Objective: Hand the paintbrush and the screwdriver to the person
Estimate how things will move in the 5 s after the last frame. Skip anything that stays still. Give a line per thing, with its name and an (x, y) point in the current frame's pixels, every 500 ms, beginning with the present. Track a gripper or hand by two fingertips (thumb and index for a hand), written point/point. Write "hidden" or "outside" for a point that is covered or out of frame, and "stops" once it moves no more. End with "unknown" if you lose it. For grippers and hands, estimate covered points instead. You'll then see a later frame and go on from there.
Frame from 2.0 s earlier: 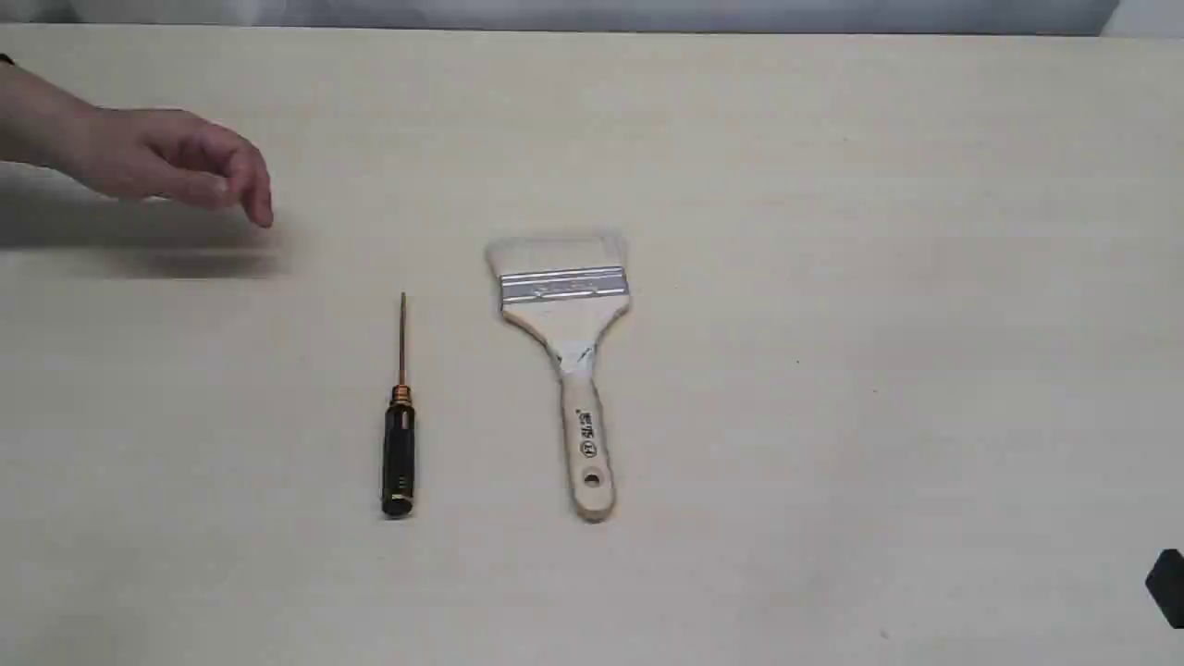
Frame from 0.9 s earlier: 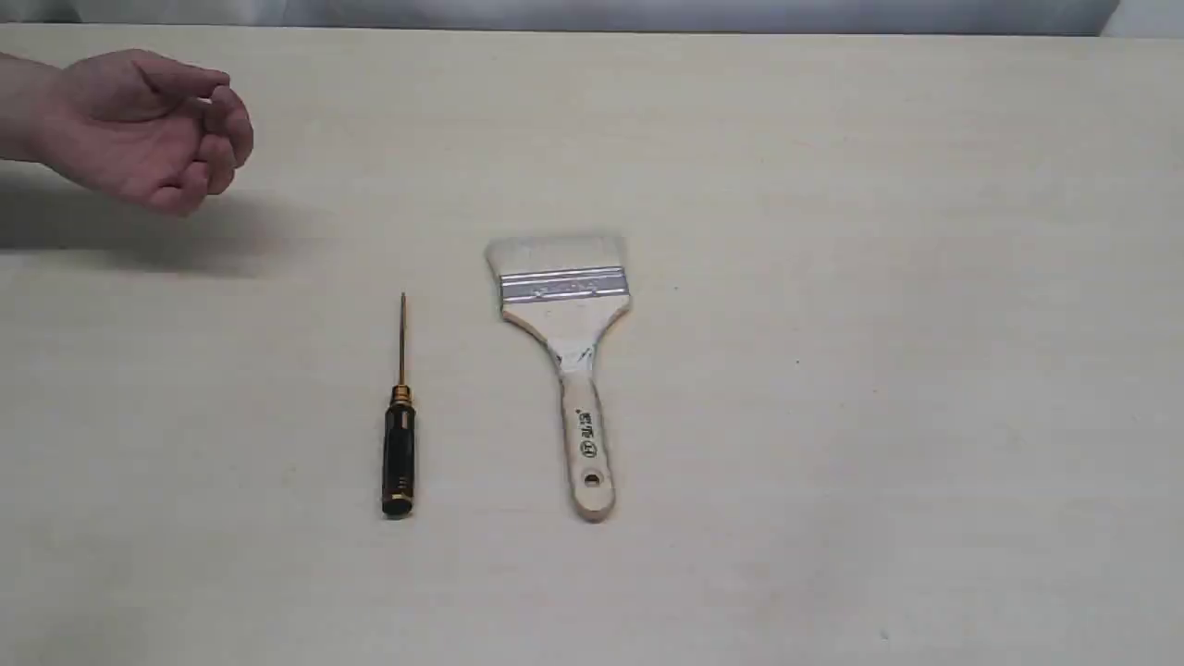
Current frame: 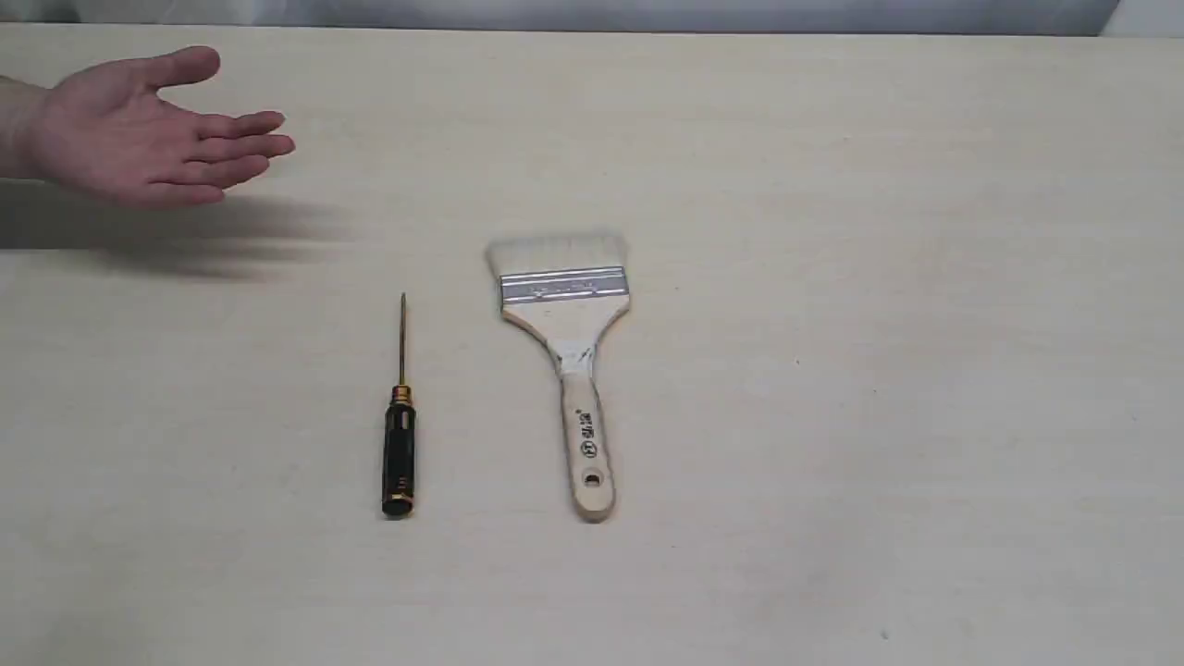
person's hand: (216, 59)/(283, 118) (210, 58)/(277, 115) (214, 47)/(282, 105) (220, 33)/(290, 93) (224, 43)/(293, 104) (225, 42)/(295, 103) (229, 41)/(300, 102) (231, 44)/(303, 105) (228, 53)/(299, 116) (233, 70)/(302, 135) (239, 87)/(308, 156)
robot's right gripper: outside outside outside outside (626, 22)/outside (479, 77)/(582, 34) (470, 249)/(566, 209) (521, 306)/(610, 279) (530, 374)/(611, 344) (530, 377)/(608, 354) (552, 366)/(607, 353)

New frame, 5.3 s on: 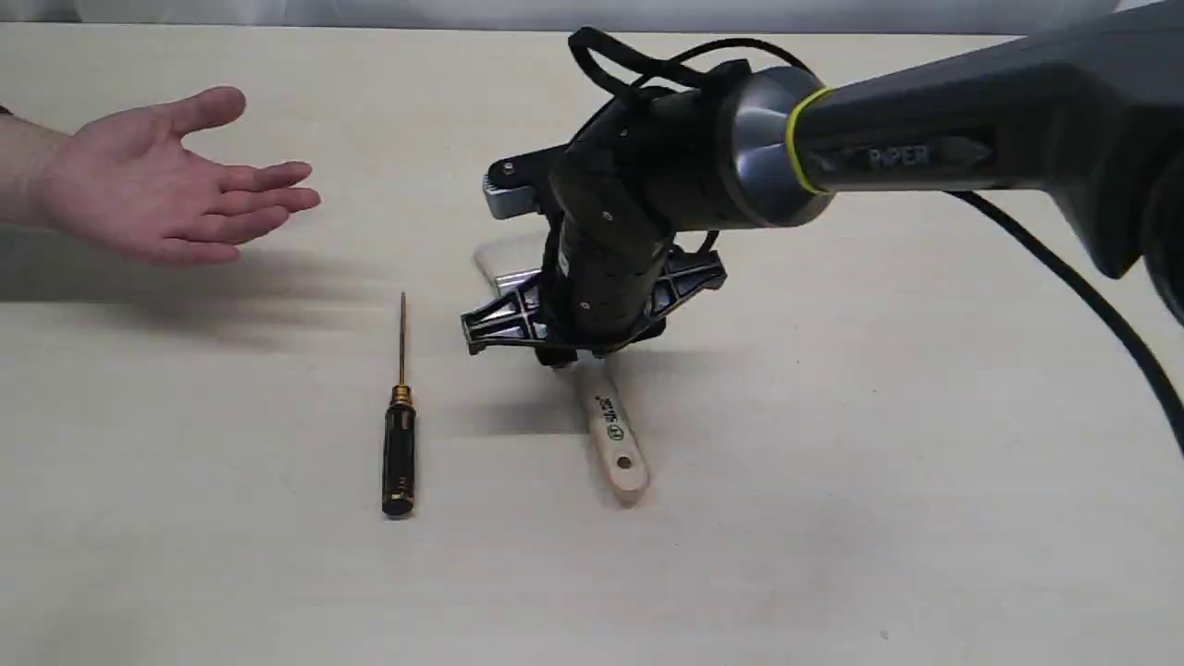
wide paintbrush with wooden handle: (575, 357) (488, 170) (313, 78) (313, 129) (313, 179) hidden hidden hidden hidden hidden hidden
black and gold screwdriver: (400, 411) (400, 411) (400, 411) (400, 411) (400, 411) (400, 411) (400, 411) (409, 405) (414, 411) (332, 262) (244, 128)
person's hand: (242, 98)/(311, 168) (240, 135)/(307, 196) (278, 89)/(383, 165) (278, 83)/(376, 154) (278, 78)/(370, 144) outside outside (250, 19)/(352, 87) (315, 30)/(399, 118) (312, 68)/(403, 149) (291, 103)/(395, 179)
robot's right gripper: (550, 357)/(604, 342) (457, 211)/(519, 195) (271, 103)/(338, 86) (276, 208)/(333, 184) (351, 250)/(432, 212) (309, 294)/(403, 260) (340, 384)/(424, 348) (371, 443)/(442, 411) (392, 436)/(422, 422) (330, 319)/(364, 301) (184, 116)/(224, 99)

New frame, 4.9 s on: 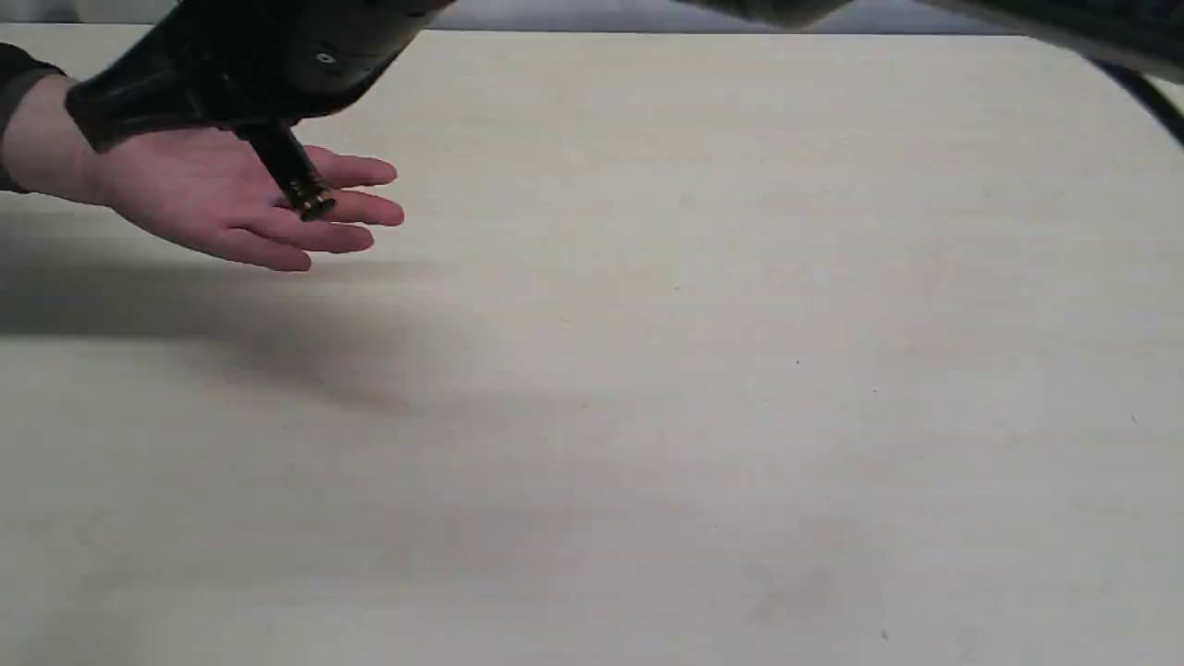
black and gold screwdriver: (250, 111) (222, 178) (202, 172) hidden hidden hidden hidden hidden hidden hidden hidden
person's hand: (292, 102)/(396, 172) (272, 106)/(385, 205) (215, 102)/(348, 226) outside outside outside outside outside outside outside outside
robot's right gripper: (204, 119)/(245, 101) (217, 219)/(257, 199) (209, 175)/(275, 141) outside (506, 124)/(515, 118) (687, 246)/(696, 239) (868, 193)/(877, 185) (1152, 242)/(1161, 241) outside outside outside

